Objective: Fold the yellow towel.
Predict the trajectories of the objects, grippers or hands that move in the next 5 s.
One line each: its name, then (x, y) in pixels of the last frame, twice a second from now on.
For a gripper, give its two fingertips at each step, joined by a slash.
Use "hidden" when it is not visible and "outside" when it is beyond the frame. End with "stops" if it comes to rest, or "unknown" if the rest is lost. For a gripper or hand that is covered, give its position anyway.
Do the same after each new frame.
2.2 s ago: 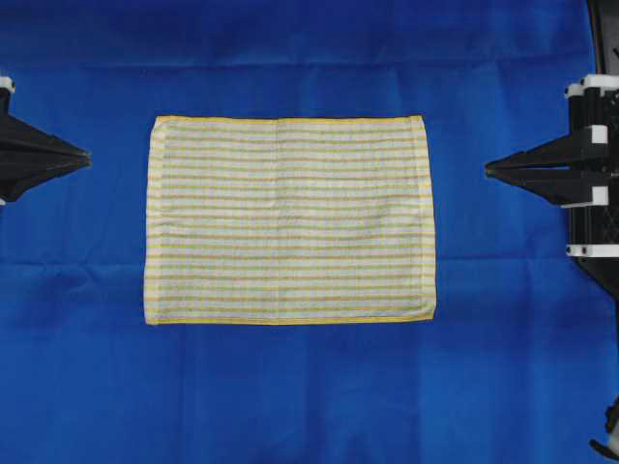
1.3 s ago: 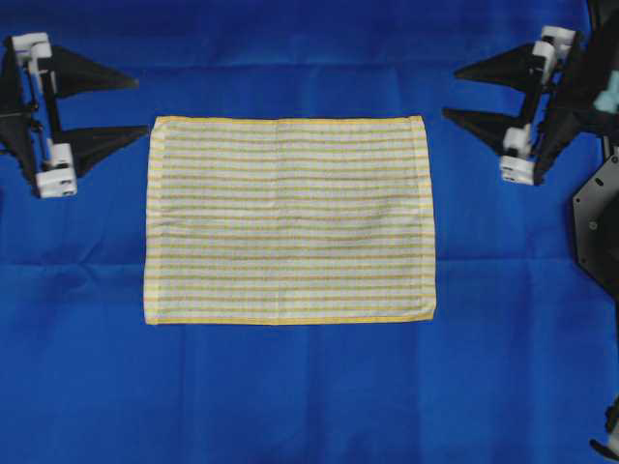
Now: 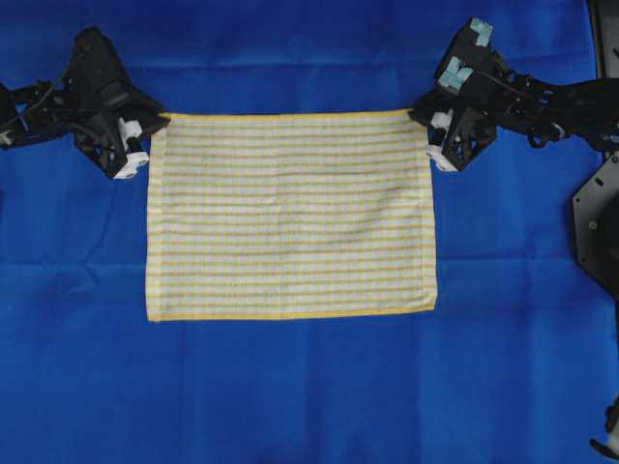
yellow checked towel: (291, 216) (290, 210) (289, 219) (288, 229) (286, 239) stops
robot's left gripper: (156, 108)/(164, 122) (159, 110)/(161, 115) (155, 84)/(157, 89) (155, 128)/(156, 133) (145, 202)/(145, 208) (139, 249)/(138, 255) (149, 252)/(148, 259) (152, 205)/(150, 254) (155, 166)/(160, 211) (153, 175)/(160, 213) (152, 195)/(153, 200)
robot's right gripper: (415, 115)/(424, 103) (417, 110)/(422, 104) (419, 95)/(424, 89) (423, 130)/(427, 124) (431, 204)/(433, 196) (430, 249)/(431, 240) (425, 265)/(427, 249) (416, 264)/(425, 214) (412, 208)/(431, 166) (408, 214)/(429, 175) (417, 199)/(420, 193)

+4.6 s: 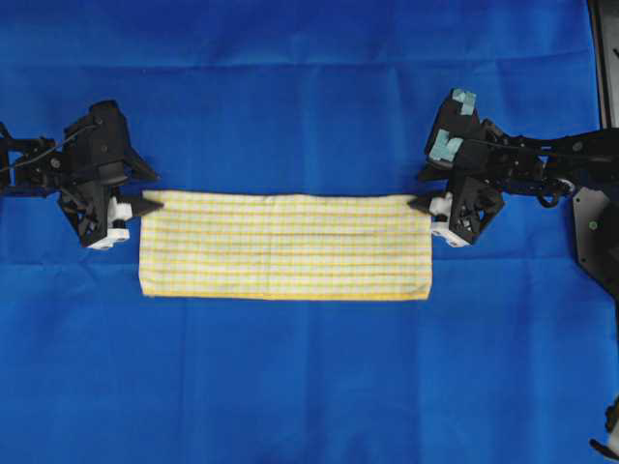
yellow checked towel: (285, 246) (285, 242) (290, 208) (296, 182) (301, 166) (313, 155) (335, 152) (350, 154) (369, 155) (356, 173) (329, 178)
robot's left gripper: (152, 176)/(158, 207) (153, 194)/(154, 200) (151, 179)/(152, 185) (126, 159)/(127, 166) (145, 187)/(146, 194) (207, 245)/(206, 252) (316, 280)/(314, 288) (363, 288)/(362, 296) (397, 298)/(396, 306) (361, 301)/(360, 309) (306, 304)/(305, 311)
robot's right gripper: (410, 209)/(427, 178) (417, 199)/(420, 193) (427, 179)/(430, 173) (444, 161)/(447, 154) (427, 111)/(430, 105) (390, 40)/(395, 35) (354, 3)/outside (349, 1)/outside (372, 13)/(377, 7) (342, 25)/(347, 19) (286, 28)/(291, 22)

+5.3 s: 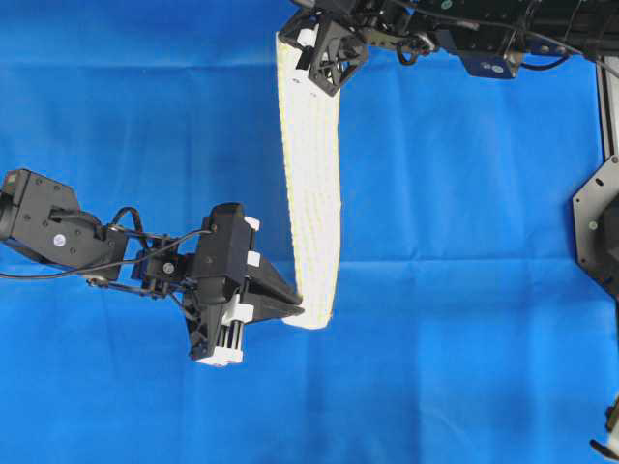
yellow checked towel: (312, 178) (298, 181) (287, 187) (284, 188) (284, 188) (284, 188) (284, 188) (285, 185) (286, 176) (287, 173) (287, 191)
robot's left gripper: (302, 305)/(302, 312) (297, 291)/(292, 334) (285, 227)/(282, 272) (277, 167)/(279, 213) (272, 130)/(277, 175) (249, 27)/(271, 75) (243, 32)/(266, 72) (253, 53)/(257, 59) (256, 47)/(259, 53) (257, 28)/(260, 35) (244, 90)/(247, 97)
robot's right gripper: (282, 32)/(286, 26) (270, 50)/(293, 15) (305, 67)/(327, 27) (351, 129)/(366, 82) (343, 106)/(361, 61) (331, 62)/(360, 22) (318, 73)/(347, 37) (326, 60)/(332, 53) (328, 58)/(334, 52) (330, 37)/(336, 30) (326, 103)/(331, 95)

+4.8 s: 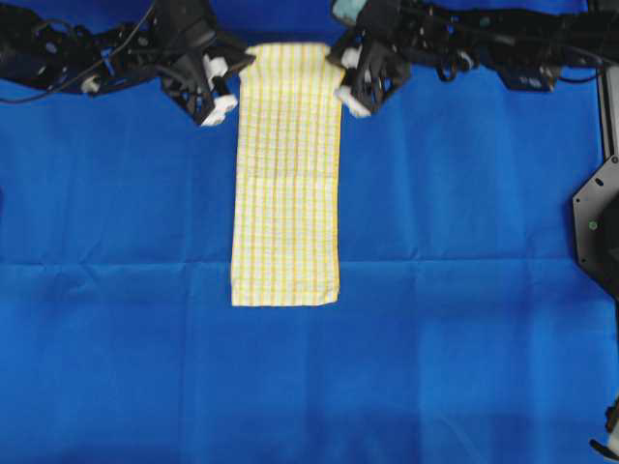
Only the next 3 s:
yellow checked towel: (287, 175) (286, 211) (285, 231) stops
robot's left gripper: (250, 53)/(253, 59) (246, 155)/(248, 162) (245, 254)/(244, 262) (245, 266)/(244, 275) (247, 255)/(243, 293) (218, 231)/(213, 271) (136, 194)/(129, 238)
robot's right gripper: (328, 60)/(334, 52) (326, 162)/(330, 153) (326, 248)/(327, 237) (325, 262)/(326, 251) (319, 284)/(323, 249) (340, 285)/(342, 229) (428, 244)/(428, 186)

